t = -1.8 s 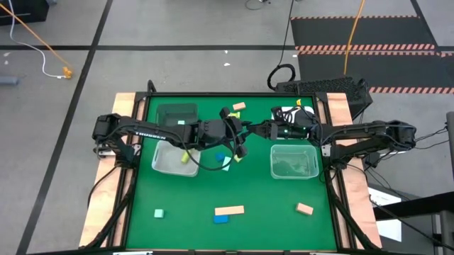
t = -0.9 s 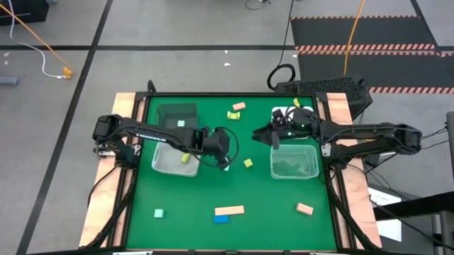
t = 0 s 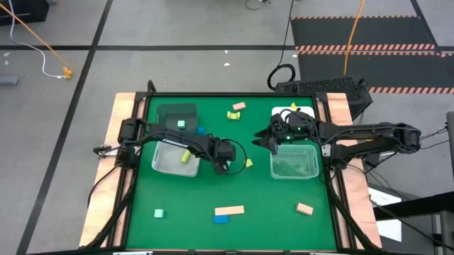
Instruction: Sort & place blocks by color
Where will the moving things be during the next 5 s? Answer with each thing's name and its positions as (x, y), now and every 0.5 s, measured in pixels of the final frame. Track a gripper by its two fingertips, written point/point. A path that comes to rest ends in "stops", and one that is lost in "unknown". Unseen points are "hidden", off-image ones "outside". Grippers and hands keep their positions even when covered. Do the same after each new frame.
small blue block: hidden hidden hidden (246, 137) (248, 134) hidden hidden hidden (284, 130) (285, 131) hidden
robot's left gripper: (217, 150)/(221, 158) (219, 152)/(221, 157) (224, 145)/(226, 150) (243, 140)/(246, 145) (248, 131)/(251, 136) (248, 129)/(250, 135) (247, 128)/(251, 136) (239, 129)/(244, 136) (233, 148)/(239, 153) (232, 156)/(238, 160) (226, 159)/(232, 162)
robot's right gripper: (252, 140)/(253, 134) (251, 140)/(253, 134) (251, 139)/(253, 135) (251, 137)/(253, 137) (245, 133)/(246, 134) (241, 133)/(242, 134) (244, 130)/(245, 130) (265, 120)/(266, 120) (285, 114)/(289, 113) (280, 117)/(287, 114) (275, 123)/(279, 119)

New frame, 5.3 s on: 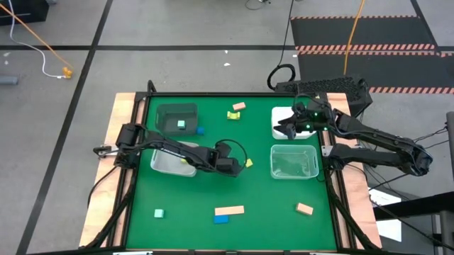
long mint block: hidden hidden hidden (243, 140) (239, 119) (233, 108) hidden hidden (179, 115) (179, 115) hidden
robot's left gripper: (224, 158)/(231, 161) (226, 162)/(231, 165) (236, 161)/(238, 162) (245, 136)/(246, 138) (245, 113)/(247, 115) (222, 104)/(224, 105) (190, 106)/(192, 107) (175, 115)/(179, 117) (178, 106)/(184, 108) (186, 90)/(190, 93) (194, 99)/(197, 101)
robot's right gripper: (274, 125)/(278, 121) (273, 125)/(276, 121) (272, 124)/(276, 120) (271, 115)/(273, 110) (272, 113)/(272, 106) (271, 113)/(272, 106) (271, 111)/(273, 104) (271, 109)/(274, 103) (271, 115)/(271, 110) (276, 164)/(274, 161) (301, 205)/(302, 200)

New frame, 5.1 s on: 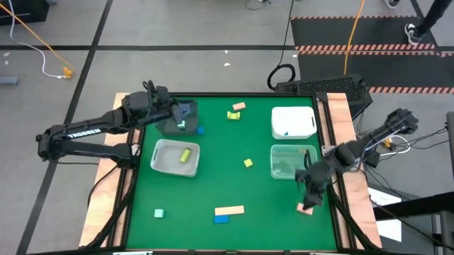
plain wooden block: (304, 209) (304, 209) (302, 206) (301, 205) (303, 207) (298, 186) (290, 145) (289, 115) (288, 101) (286, 132) (283, 155)
robot's left gripper: (195, 100)/(198, 103) (195, 106)/(198, 108) (195, 109)/(198, 112) (195, 110)/(198, 113) (195, 108)/(197, 110) (195, 107)/(197, 110) (194, 103)/(197, 108) (182, 78)/(187, 85) (171, 63)/(178, 67) (168, 59)/(176, 63) (182, 84)/(188, 87)
robot's right gripper: (303, 209)/(303, 203) (305, 217)/(306, 207) (303, 212)/(305, 201) (301, 209)/(302, 201) (311, 220)/(310, 215) (297, 194)/(295, 189) (288, 149)/(288, 144) (284, 118)/(286, 114) (286, 99)/(289, 96) (278, 141)/(278, 139) (291, 165)/(292, 163)

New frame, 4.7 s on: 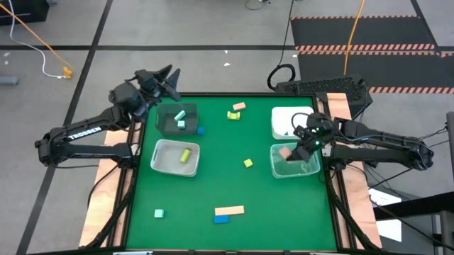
plain wooden block: (287, 154) (280, 156) (277, 158) stops
mint cube: (159, 213) (159, 213) (159, 213) (159, 213) (159, 213) (159, 213) hidden hidden (210, 206) (226, 172) (239, 142)
robot's left gripper: (172, 65)/(179, 68) (186, 98)/(191, 101) (193, 134)/(196, 137) (174, 182)/(179, 183) (158, 203)/(166, 204) (153, 210)/(162, 211) (154, 213)/(163, 214) (161, 219)/(167, 220) (217, 206)/(220, 207) (241, 157)/(242, 160) (242, 140)/(243, 145)
robot's right gripper: (286, 158)/(286, 156) (292, 167)/(293, 164) (288, 167)/(290, 162) (285, 166)/(285, 160) (285, 166)/(284, 160) (285, 166)/(284, 160) (285, 166)/(284, 160) (285, 166)/(284, 160) (285, 165)/(284, 159) (277, 156)/(276, 148) (271, 139)/(271, 132)

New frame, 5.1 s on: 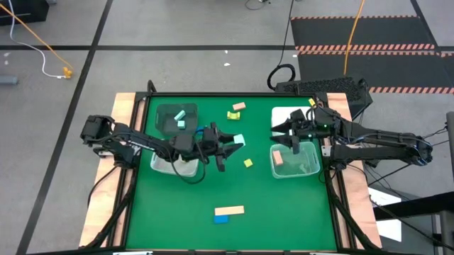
mint cube: (239, 140) (227, 121) (212, 107) hidden hidden (172, 127) stops
yellow arch block: (233, 115) (233, 115) (233, 115) (233, 115) (233, 115) (233, 115) (233, 115) (233, 116) (231, 117) (226, 110) (221, 108)
robot's left gripper: (242, 137)/(243, 143) (234, 119)/(236, 125) (197, 103)/(201, 107) (169, 105)/(174, 108) (168, 111)/(173, 112) (170, 111)/(181, 112) (185, 101)/(194, 101) (184, 98)/(191, 99) (184, 98)/(191, 99) (186, 100)/(193, 101) (209, 103)/(214, 102)
robot's right gripper: (271, 137)/(271, 129) (270, 128)/(271, 121) (265, 117)/(270, 110) (254, 109)/(260, 102) (252, 110)/(259, 102) (247, 106)/(254, 97) (234, 117)/(238, 108) (233, 118)/(237, 110) (231, 120)/(233, 116) (226, 112)/(228, 108) (222, 113)/(224, 108)

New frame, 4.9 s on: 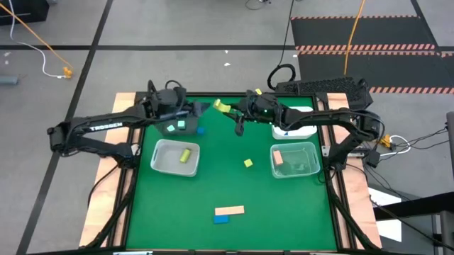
yellow arch block: (221, 106) (221, 115) (220, 112) (221, 114) (219, 117) (214, 130) hidden (171, 161) (167, 163) stops
robot's left gripper: (204, 104)/(210, 104) (216, 111)/(221, 111) (218, 117)/(223, 116) (219, 114)/(223, 113) (220, 112)/(222, 113) (206, 137)/(209, 138) (175, 148)/(180, 149) (171, 152)/(184, 155) (176, 153)/(191, 155) (185, 152)/(199, 154) (186, 154)/(199, 155)
robot's right gripper: (223, 111)/(225, 106) (221, 120)/(223, 114) (221, 117)/(223, 112) (221, 119)/(223, 113) (225, 131)/(229, 120) (241, 148)/(244, 138) (238, 162)/(242, 153) (238, 162)/(245, 154) (241, 160)/(250, 153) (240, 163)/(249, 155) (241, 166)/(249, 158)

